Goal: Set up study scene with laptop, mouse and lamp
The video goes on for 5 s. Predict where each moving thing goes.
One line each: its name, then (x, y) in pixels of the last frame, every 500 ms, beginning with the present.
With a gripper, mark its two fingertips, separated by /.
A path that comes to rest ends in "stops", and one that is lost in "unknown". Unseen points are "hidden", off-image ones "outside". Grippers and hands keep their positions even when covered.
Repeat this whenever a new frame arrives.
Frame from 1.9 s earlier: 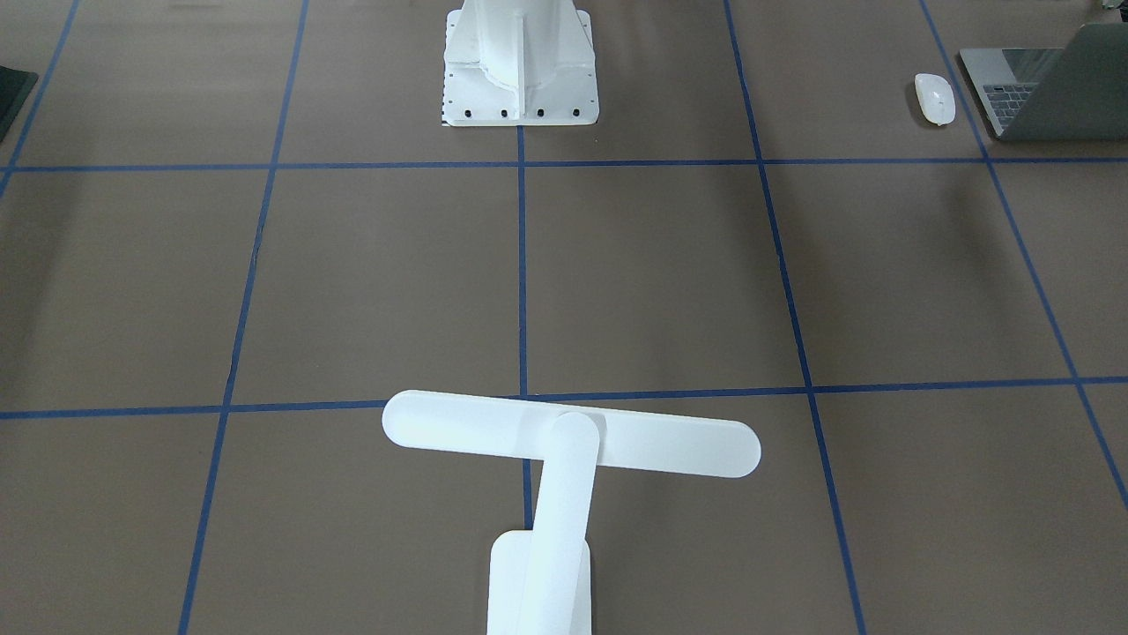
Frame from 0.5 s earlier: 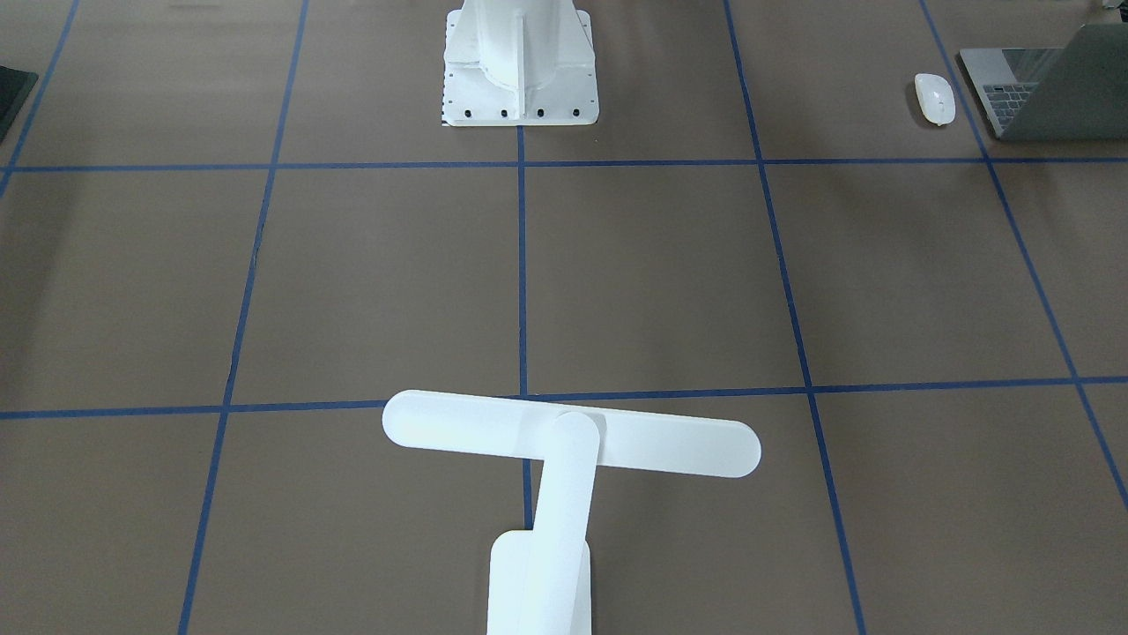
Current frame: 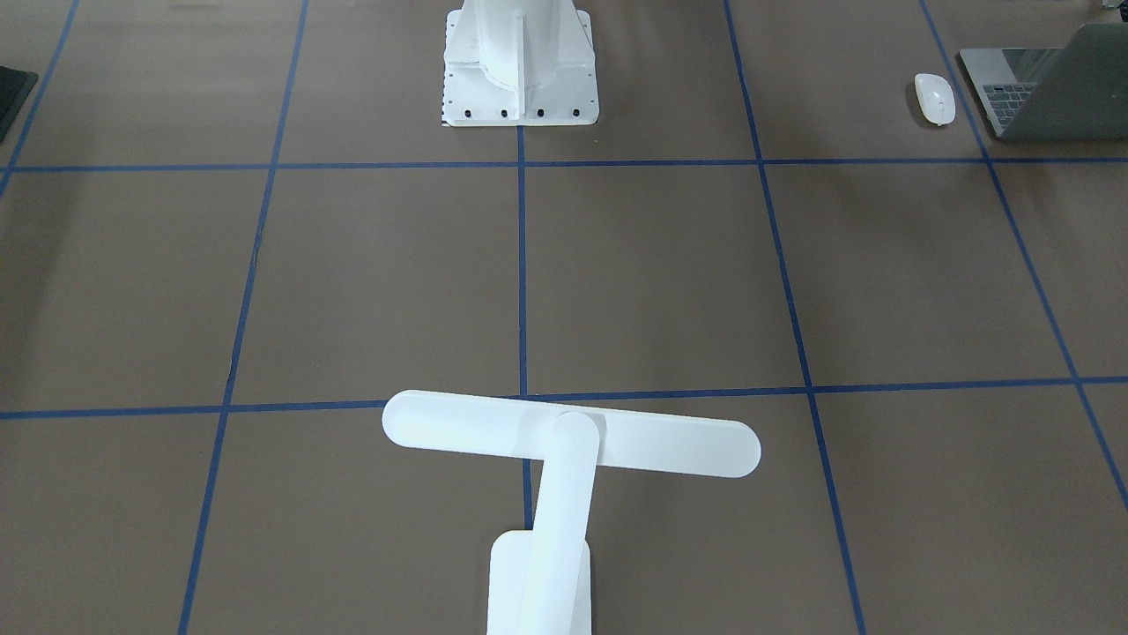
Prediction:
grey laptop: (1063, 90) (1073, 110) (1082, 129) (1089, 161) (1089, 222) (1080, 279) (1012, 306) (920, 321) (806, 323) (692, 326) (630, 338)
robot's left gripper: outside outside outside outside outside outside outside (1030, 286)/(1031, 288) (850, 305)/(851, 307) (720, 283)/(721, 285) (654, 283)/(655, 285)

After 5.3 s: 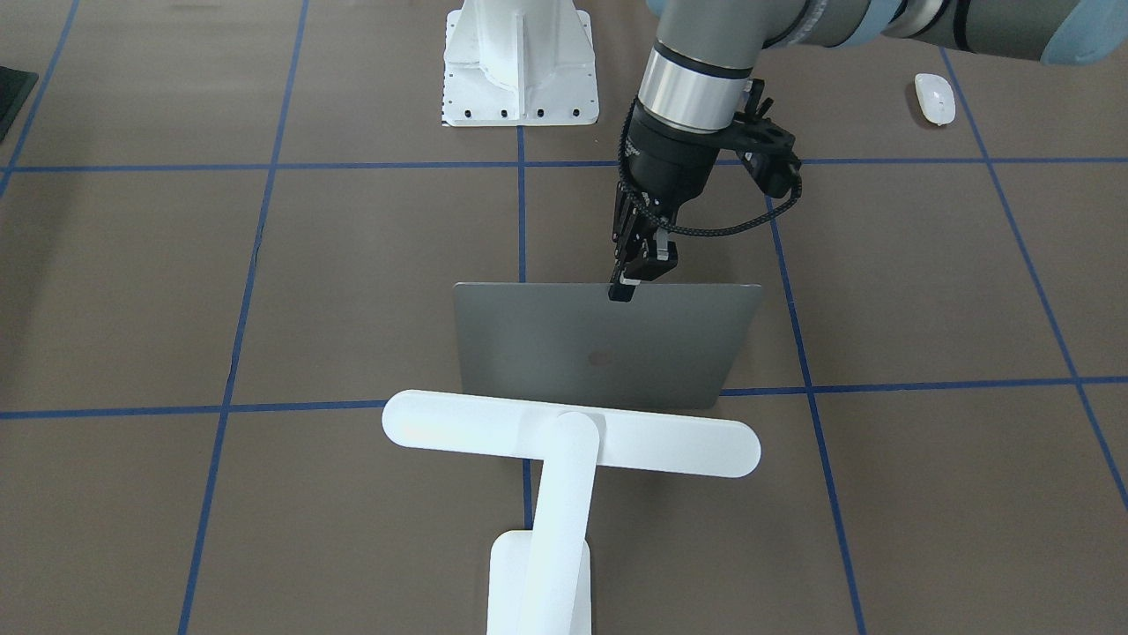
grey laptop: (603, 346) (566, 366) (534, 385) (529, 394) (525, 403) stops
robot's left gripper: (621, 297)/(621, 299) (570, 336)/(570, 338) (545, 372)/(546, 374) (534, 391)/(534, 393) (537, 403)/(537, 405) (541, 374)/(548, 418) (557, 321)/(564, 373) (662, 253)/(652, 288) (823, 222)/(778, 238) (926, 184)/(862, 188) (1029, 182)/(969, 169)

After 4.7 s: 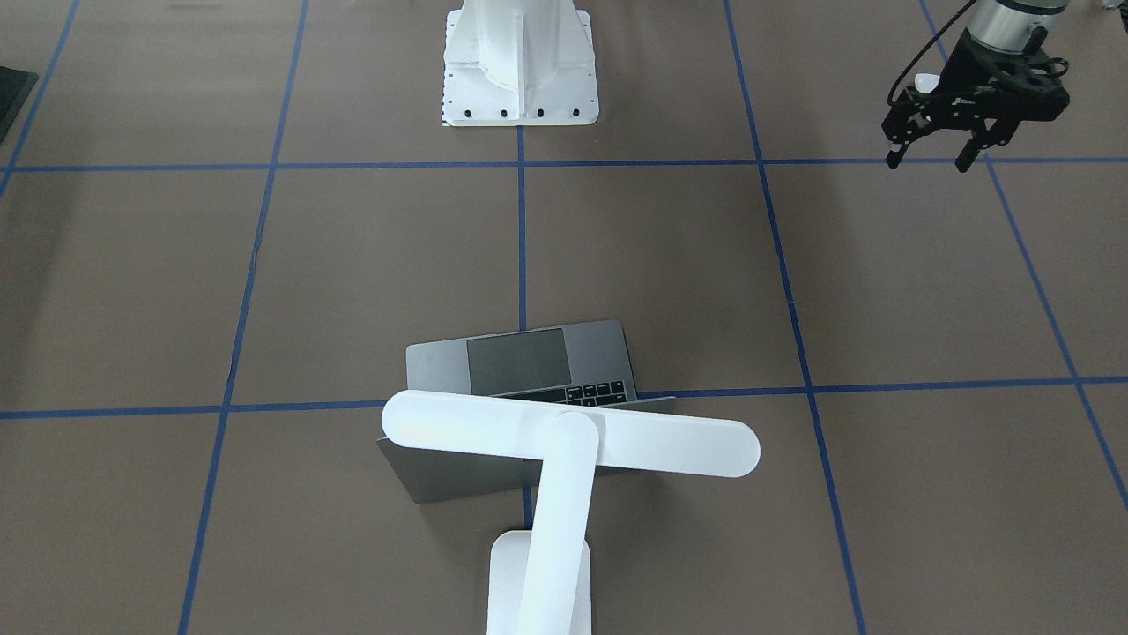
robot's left gripper: (959, 171)/(894, 168) (1088, 185)/(1032, 169) (1120, 187)/(1066, 172) (1119, 190)/(1066, 175) outside/(1087, 173) outside/(1100, 170) stops

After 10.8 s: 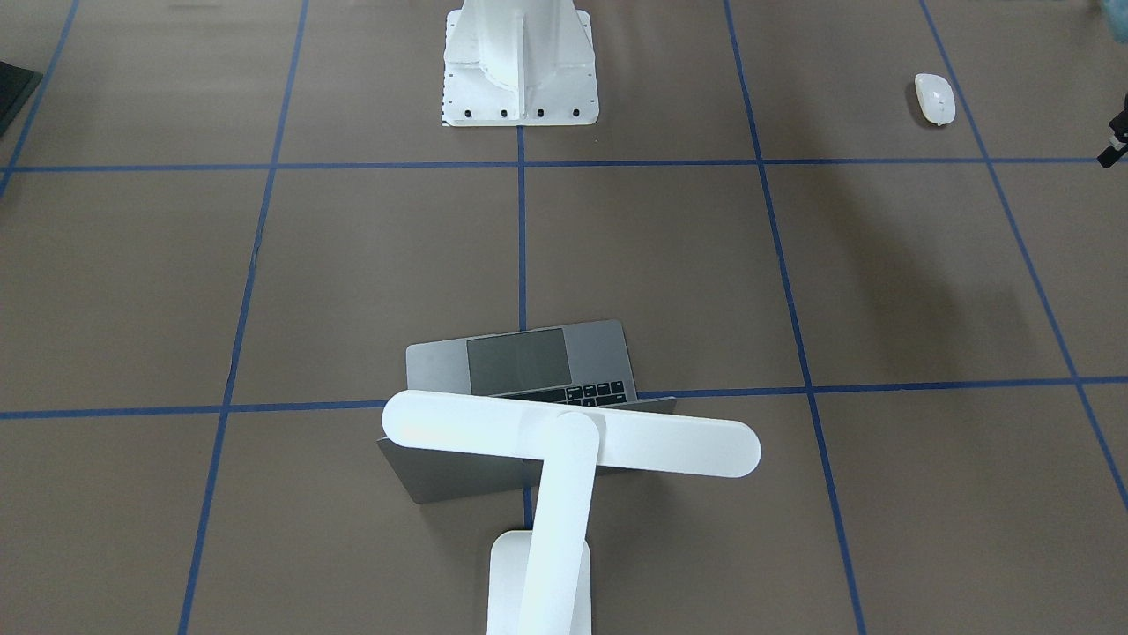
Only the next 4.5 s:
black mouse pad: (14, 92) (13, 93) (15, 112) (35, 164) (65, 231) (95, 299) (144, 327) (196, 349) (197, 361) (197, 374)
robot's right gripper: outside outside outside outside outside (38, 286)/(38, 286) (125, 319)/(125, 319) (192, 368)/(192, 368) (181, 388)/(181, 388) (169, 391)/(169, 391)

